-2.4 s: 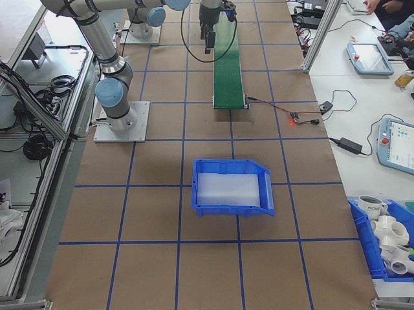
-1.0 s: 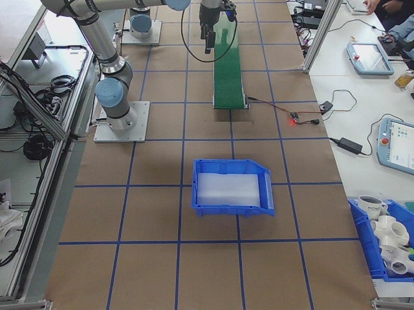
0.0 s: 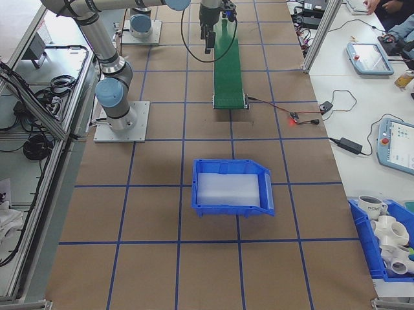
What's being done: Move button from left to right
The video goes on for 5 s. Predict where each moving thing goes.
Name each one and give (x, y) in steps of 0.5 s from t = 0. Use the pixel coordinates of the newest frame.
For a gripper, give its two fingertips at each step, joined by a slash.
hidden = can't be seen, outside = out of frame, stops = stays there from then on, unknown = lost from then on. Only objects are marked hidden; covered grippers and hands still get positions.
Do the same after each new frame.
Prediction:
robot gripper: (208, 54)/(208, 49) (208, 54)/(208, 49) (208, 54)/(208, 49) (214, 56)/(214, 52) (221, 60)/(221, 56) (226, 70)/(226, 66) (232, 80)/(232, 76) (234, 86)/(234, 82) (233, 85)/(233, 81) stops

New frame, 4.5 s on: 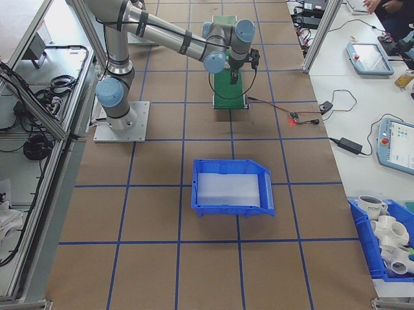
green push button: hidden hidden hidden (229, 86) (231, 91) (237, 102) (245, 117) (241, 146) (237, 174) (234, 185) (232, 187)
robot gripper: (232, 85)/(232, 80) (231, 85)/(231, 81) (230, 86)/(230, 82) (230, 88)/(230, 84) (231, 92)/(231, 89) (238, 102)/(237, 99) (246, 117)/(243, 115) (243, 147)/(239, 143) (241, 176)/(235, 172) (240, 183)/(233, 178) (240, 180)/(232, 174)

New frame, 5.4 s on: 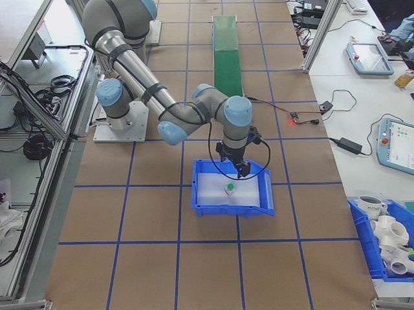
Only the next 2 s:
robot gripper: (240, 178)/(231, 170) (236, 129)/(231, 124) (232, 98)/(230, 93) (229, 82)/(227, 77) (225, 65)/(225, 61)

